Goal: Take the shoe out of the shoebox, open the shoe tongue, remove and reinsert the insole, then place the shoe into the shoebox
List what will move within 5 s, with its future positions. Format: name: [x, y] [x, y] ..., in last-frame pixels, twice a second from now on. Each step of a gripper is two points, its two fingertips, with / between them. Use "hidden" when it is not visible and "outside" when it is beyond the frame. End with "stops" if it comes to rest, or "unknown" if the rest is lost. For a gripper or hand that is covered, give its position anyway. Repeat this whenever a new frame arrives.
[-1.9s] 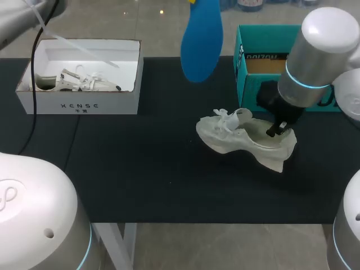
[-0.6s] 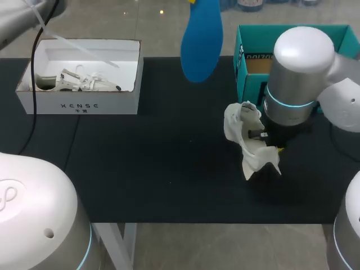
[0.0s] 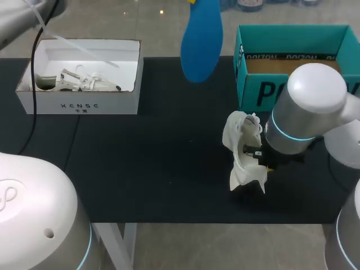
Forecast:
robot's right gripper: [263, 168]/[265, 168] [262, 175]/[263, 175] [261, 175]/[262, 175] [259, 171]/[260, 171] [259, 172]/[260, 173] [251, 168]/[268, 171] [258, 146]/[289, 151] [270, 140]/[301, 146] [275, 131]/[305, 140] [283, 122]/[306, 139] [287, 115]/[302, 137]

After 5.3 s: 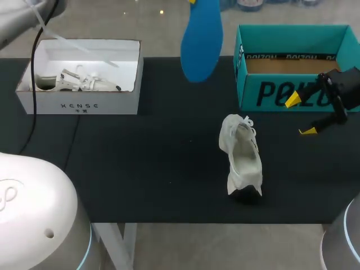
robot's right gripper: [287, 108]/[299, 131] [277, 98]/[284, 122] [267, 98]/[269, 123] [265, 96]/[268, 120] [266, 94]/[269, 119] [253, 77]/[256, 105] [224, 71]/[226, 100] [212, 68]/[214, 96] [212, 68]/[214, 96] [217, 63]/[218, 92] [237, 40]/[236, 69]

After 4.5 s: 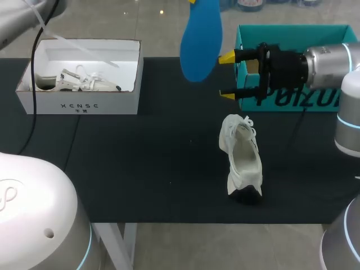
blue and black insole: [202, 29] [202, 29] [202, 30] [198, 37] [196, 54] [196, 55] [196, 55] [197, 59] [198, 77] [198, 84] [195, 73]
robot's left gripper: outside outside outside [196, 17]/[196, 18] [188, 43]/[187, 43] [188, 43]/[187, 43] [188, 43]/[187, 43] [187, 50]/[186, 51] [189, 81]/[188, 82] [189, 85]/[188, 87] [189, 87]/[188, 89]
robot's right gripper: [217, 63]/[218, 92] [237, 40]/[236, 69] stops

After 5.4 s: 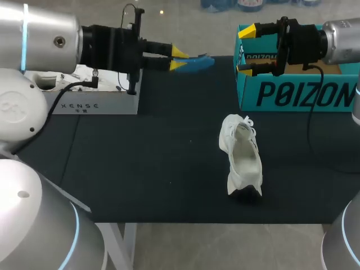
blue and black insole: [193, 64] [198, 64] [201, 70] [218, 75] [231, 69] [235, 66] [234, 66] [233, 64] stops
robot's left gripper: [184, 62]/[184, 64] [189, 63]/[189, 64] [189, 72]/[189, 73] [208, 78]/[208, 79] [222, 72]/[221, 73] [234, 68]/[233, 69] [228, 68]/[227, 69] [227, 69]/[226, 70] [225, 65]/[223, 72] [208, 45]/[200, 76] [189, 9]/[175, 45]
robot's right gripper: [238, 38]/[237, 67] [238, 38]/[237, 67] [238, 38]/[237, 67] [238, 38]/[237, 67] [238, 38]/[237, 67] [238, 38]/[237, 67] [238, 40]/[237, 65] [238, 51]/[238, 54] stops

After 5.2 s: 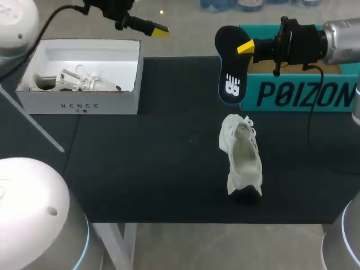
blue and black insole: [233, 64] [233, 64] [233, 64] [233, 64] [233, 65] [238, 68] stops
robot's left gripper: outside/[169, 31] outside/[160, 20] [208, 1]/[169, 15] [220, 12]/[179, 17] [227, 10]/[187, 16] [226, 11]/[186, 17] [227, 11]/[186, 17] outside/[201, 10] [224, 18]/[189, 40] [206, 26]/[181, 56] [201, 28]/[192, 64]
robot's right gripper: [238, 52]/[237, 54] [238, 52]/[238, 54] [238, 52]/[238, 54] [238, 52]/[238, 54] [237, 53]/[237, 55] [243, 56]/[243, 57] stops

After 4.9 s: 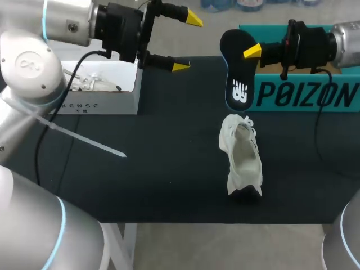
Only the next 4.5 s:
blue and black insole: [239, 69] [239, 69] [239, 69] [239, 69] [239, 69] [240, 68] [240, 69] [240, 68] [238, 67] [229, 71]
robot's left gripper: [201, 28]/[189, 64] [198, 32]/[201, 66] [207, 41]/[211, 72] [220, 42]/[220, 73] [231, 47]/[229, 70] [232, 61]/[231, 62] [236, 54]/[234, 67] [236, 60]/[235, 64] [233, 60]/[233, 61] [225, 64]/[224, 65]
robot's right gripper: [244, 56]/[244, 58] [244, 56]/[244, 58] [244, 56]/[244, 58] [244, 56]/[244, 58] [244, 56]/[244, 58] [244, 56]/[244, 58] [244, 56]/[244, 58] [244, 56]/[244, 58] [244, 52]/[244, 63] [281, 50]/[283, 72]

